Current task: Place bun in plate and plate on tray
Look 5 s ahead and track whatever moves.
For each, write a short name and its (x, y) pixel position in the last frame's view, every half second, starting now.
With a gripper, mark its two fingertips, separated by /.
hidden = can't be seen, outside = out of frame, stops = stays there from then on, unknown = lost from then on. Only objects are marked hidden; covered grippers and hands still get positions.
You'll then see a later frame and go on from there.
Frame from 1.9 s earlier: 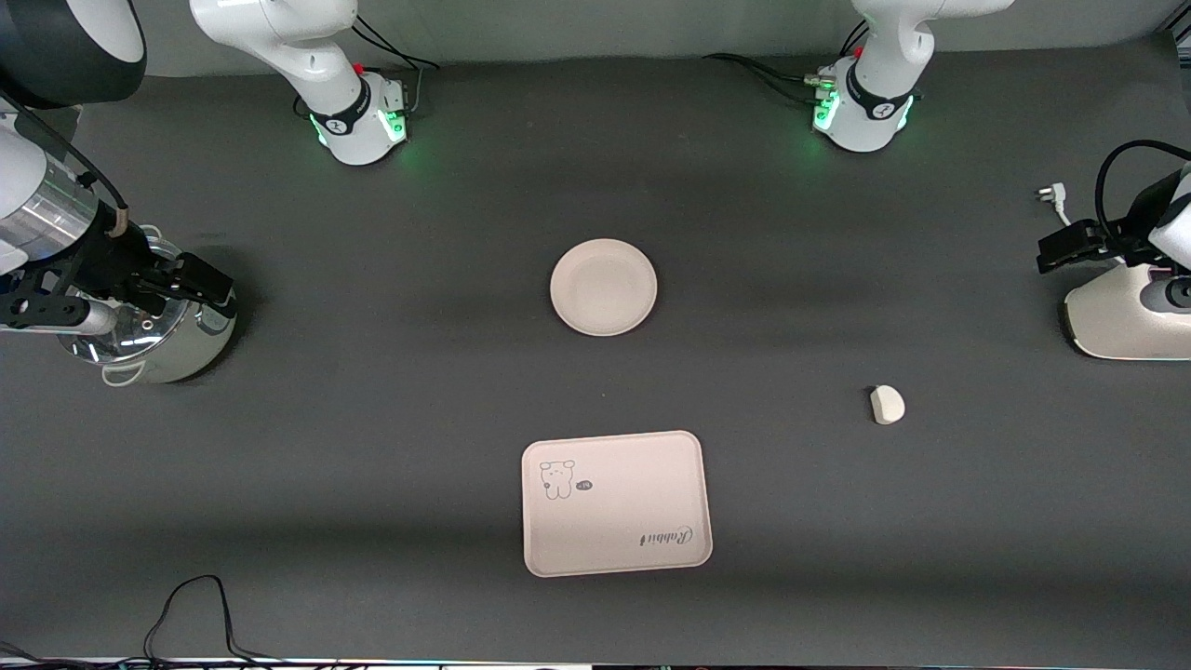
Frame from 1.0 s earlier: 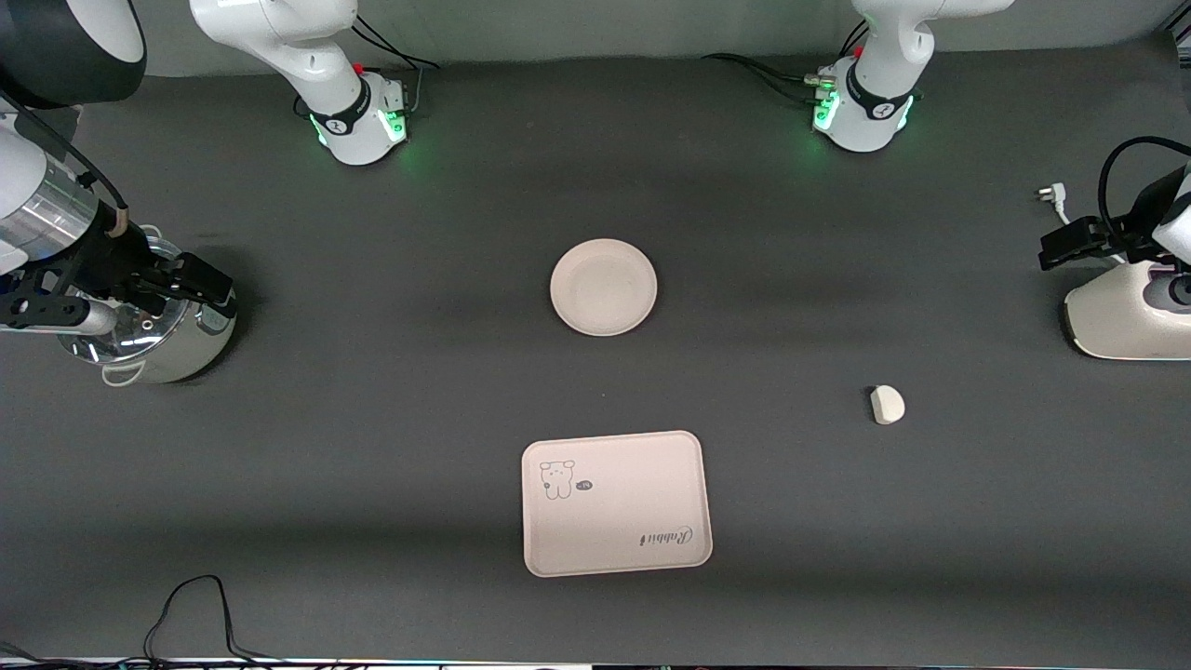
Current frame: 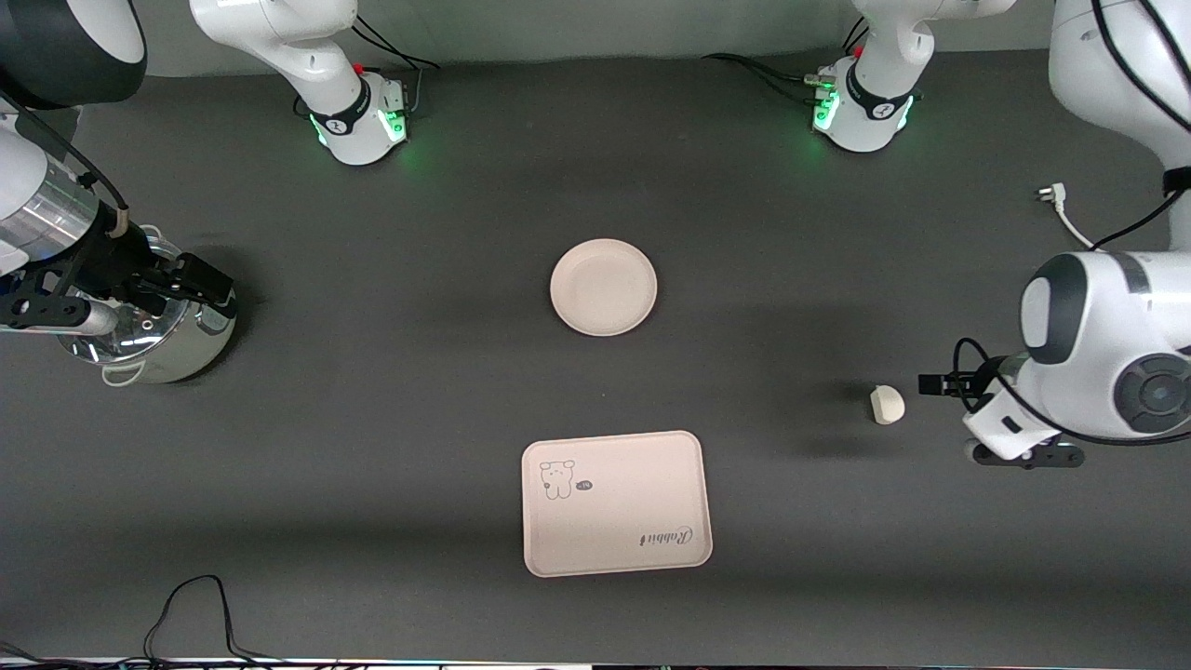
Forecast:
small white bun: (888, 404) (888, 404) (888, 404) (888, 404) (888, 404) (888, 404) (888, 404) (825, 327) (780, 272) hidden hidden
robot's left gripper: (931, 383)/(993, 383) (892, 393)/(949, 395) (881, 399)/(934, 401) (877, 402)/(928, 404) (873, 401)/(922, 402) (878, 401)/(910, 401) (886, 401)/(899, 401) (864, 341)/(882, 339) (750, 264)/(770, 259) (634, 269)/(650, 264) (599, 280)/(614, 275)
robot's right gripper: (166, 310)/(232, 312) (194, 308)/(261, 307) (266, 301)/(320, 296) (354, 322)/(404, 318) (373, 331)/(414, 326) (410, 312)/(439, 312) (435, 301)/(456, 300) (449, 296)/(464, 296) (463, 298)/(479, 297) (476, 302)/(492, 296) (490, 301)/(506, 291)

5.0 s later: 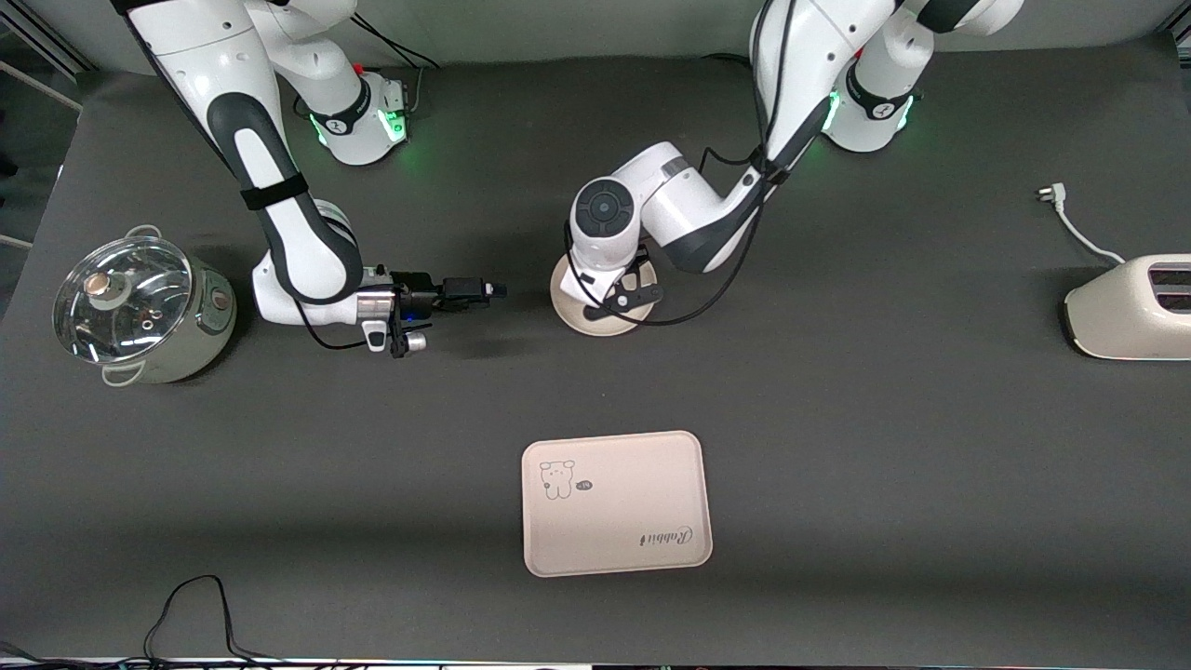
small white bun: hidden hidden hidden (603, 292) (603, 292) (608, 296) (579, 302) (593, 309) (607, 316) (608, 384) (591, 444)
round beige plate: (603, 287) (603, 287) (603, 287) (603, 287) (603, 287) (610, 290) (609, 291) (626, 301) (644, 311) (648, 377) (632, 437)
robot's left gripper: (601, 279)/(616, 274) (593, 289)/(618, 280) (599, 303)/(645, 284) (736, 336)/(794, 317) (945, 336)/(1014, 325) (1049, 295)/(1125, 282) (1057, 286)/(1135, 272) (1050, 286)/(1127, 274) (1053, 284)/(1131, 275) (1057, 277)/(1135, 268) (1053, 270)/(1130, 262)
robot's right gripper: (490, 301)/(506, 291) (509, 298)/(528, 289) (522, 298)/(547, 288) (535, 298)/(565, 286) (551, 302)/(571, 294) (560, 301)/(564, 300) (561, 302)/(562, 301) (567, 306)/(568, 305) (591, 327)/(593, 326) (594, 395)/(596, 394) (571, 455)/(574, 454)

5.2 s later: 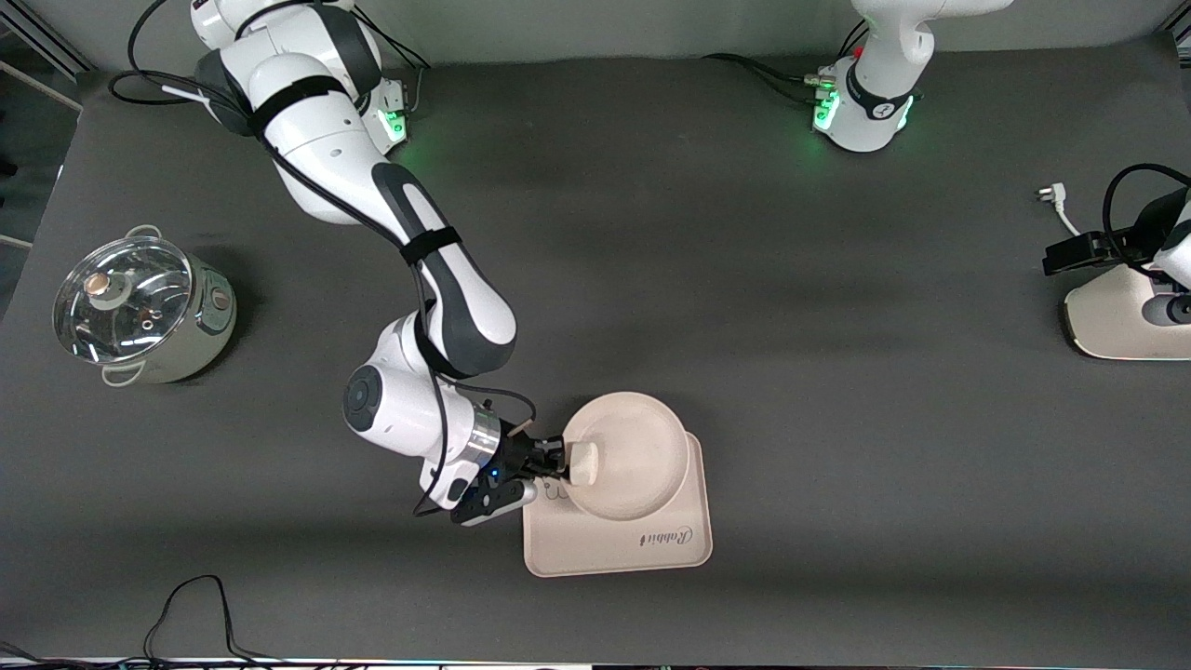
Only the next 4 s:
small white bun: (583, 463) (581, 489) (588, 502) (590, 510) stops
round beige plate: (623, 456) (620, 487) (626, 506) stops
robot's left gripper: (1049, 267)/(1126, 260) (1037, 268)/(1114, 262) (1016, 279)/(1092, 276) (1013, 307)/(1088, 305) (1023, 303)/(1100, 299) (1022, 277)/(1098, 273) (1028, 287)/(1105, 282) stops
robot's right gripper: (564, 475)/(566, 474) (562, 506)/(564, 505) (569, 520)/(572, 519) (550, 533)/(578, 521) (443, 517)/(484, 498) (290, 433)/(342, 421) (216, 330)/(281, 327) (183, 261)/(242, 260) (170, 262)/(233, 264)

